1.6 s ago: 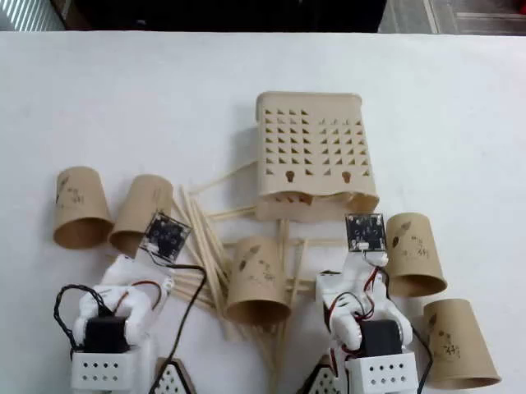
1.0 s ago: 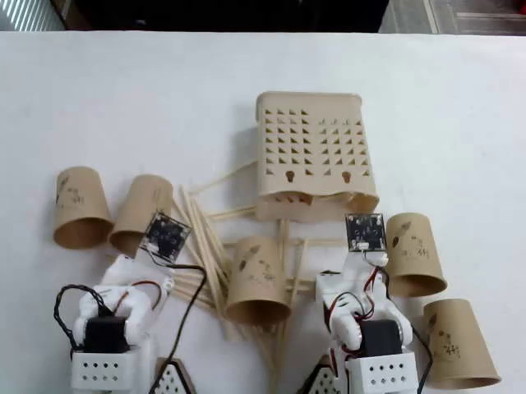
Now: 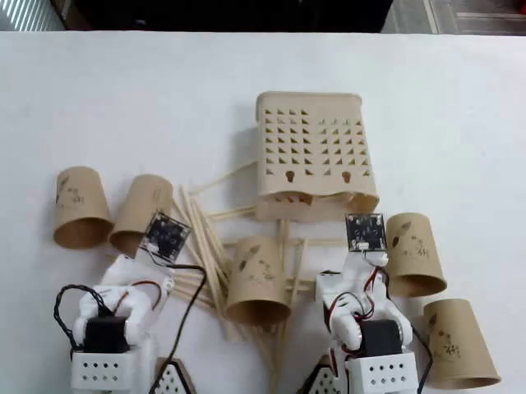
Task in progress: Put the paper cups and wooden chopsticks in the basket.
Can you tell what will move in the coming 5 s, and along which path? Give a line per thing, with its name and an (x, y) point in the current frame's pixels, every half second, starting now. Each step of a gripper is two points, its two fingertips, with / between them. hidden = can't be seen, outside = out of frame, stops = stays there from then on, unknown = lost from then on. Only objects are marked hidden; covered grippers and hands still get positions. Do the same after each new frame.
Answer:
beige plastic basket: (314, 157) (314, 157) (314, 157) (314, 157) (314, 157) (314, 157) (314, 156) (311, 152) (302, 149) (306, 158) (304, 133)
wooden chopstick: (251, 163) (251, 163) (251, 163) (251, 163) (251, 163) (251, 163) (251, 163) (251, 164) (252, 168) (254, 177) (254, 177)
left gripper: (141, 283)/(148, 286) (140, 275)/(146, 278) (138, 267)/(145, 270) (136, 259)/(143, 262) (138, 262)/(145, 265) stops
right gripper: (339, 277)/(346, 277) (339, 266)/(347, 265) (339, 255)/(348, 253) (339, 244)/(348, 241) (344, 233)/(364, 210) (346, 211)/(370, 180) (344, 194)/(364, 158) (347, 183)/(362, 151) (348, 165)/(359, 145) (355, 151)/(366, 141) (357, 127)/(367, 118)

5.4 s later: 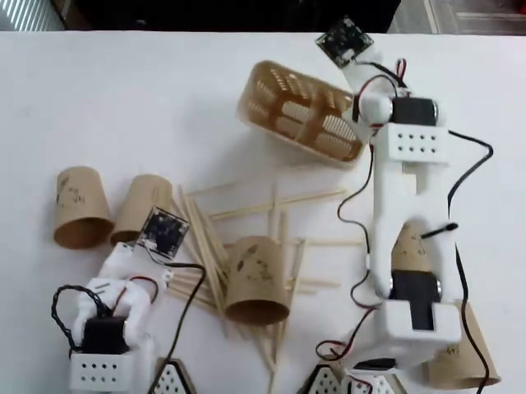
beige plastic basket: (303, 114) (327, 94) (327, 95) (326, 96) (319, 100) (312, 137) (308, 137) (311, 130) (312, 126) stops
wooden chopstick: (254, 177) (254, 177) (254, 177) (254, 177) (254, 177) (254, 183) (256, 199) stops
right gripper: (359, 108)/(368, 100) (355, 82)/(373, 71) (317, 83)/(340, 67) (297, 91)/(316, 71) (291, 105)/(304, 89) (292, 144)/(297, 129) (291, 141)/(299, 113) (294, 125)/(310, 96) (313, 128)/(335, 99) (361, 189)/(385, 161) (398, 257)/(421, 230)

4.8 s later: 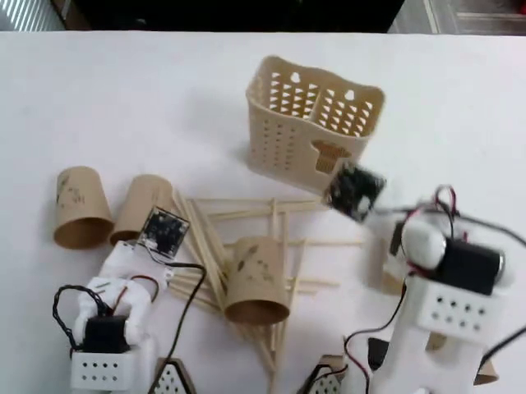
brown paper cup: (413, 255) (413, 255) (416, 255) (433, 246) (455, 208) (425, 140) (369, 93) (348, 89) (343, 103) (342, 113) (342, 121)
right gripper: (394, 250)/(419, 223) (402, 267)/(424, 241) (413, 276)/(431, 253) (440, 251)/(451, 238) (472, 194)/(483, 185) (458, 125)/(471, 117) (399, 76)/(413, 69) (378, 76)/(390, 72) (382, 118)/(399, 110) (395, 166)/(419, 150) (411, 223)/(442, 202)

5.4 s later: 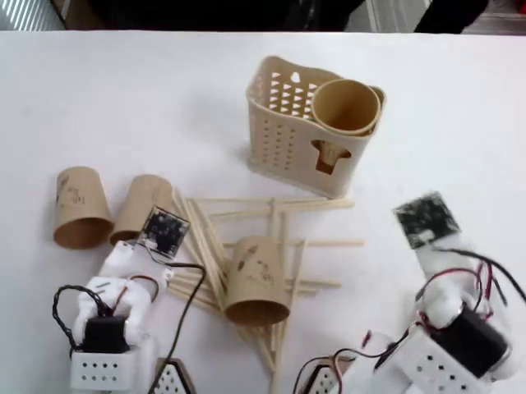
right gripper: (440, 295)/(470, 283) (440, 332)/(477, 338) (444, 332)/(473, 361) (467, 324)/(487, 361) (473, 340)/(498, 364) (463, 348)/(492, 360) (469, 326)/(494, 348) (450, 316)/(485, 345) (452, 320)/(489, 345) (449, 325)/(489, 340) (446, 329)/(489, 335)

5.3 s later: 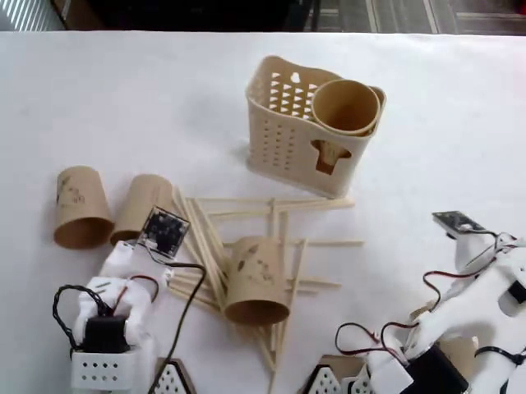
brown paper cup: (449, 341) (444, 342) (440, 343) (446, 327) (458, 294) (452, 260) (449, 240) (449, 246) (450, 250) (460, 256) (477, 276)
right gripper: (444, 332)/(489, 332) (429, 332)/(481, 328) (417, 337)/(473, 330) (425, 324)/(471, 312) (437, 294)/(478, 282) (430, 266)/(472, 256) (425, 249)/(471, 240) (429, 245)/(474, 237) (425, 262)/(466, 254) (454, 286)/(480, 279) (485, 305)/(505, 300)

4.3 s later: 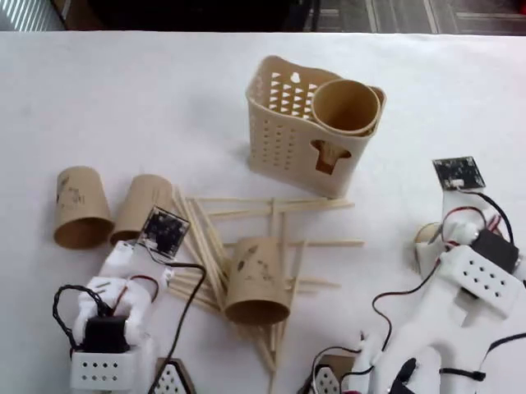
brown paper cup: (455, 252) (468, 261) (489, 299) (489, 299) (489, 300) (482, 295) (458, 253) (427, 171) (396, 89) (371, 73) (351, 101)
right gripper: (440, 277)/(468, 269) (477, 300)/(497, 294) (497, 312)/(516, 310) (493, 299)/(509, 301) (489, 287)/(502, 291) (484, 271)/(495, 277) (470, 228)/(480, 232) (445, 152)/(454, 152) (419, 76)/(428, 72) (396, 56)/(407, 52) (376, 75)/(390, 72)

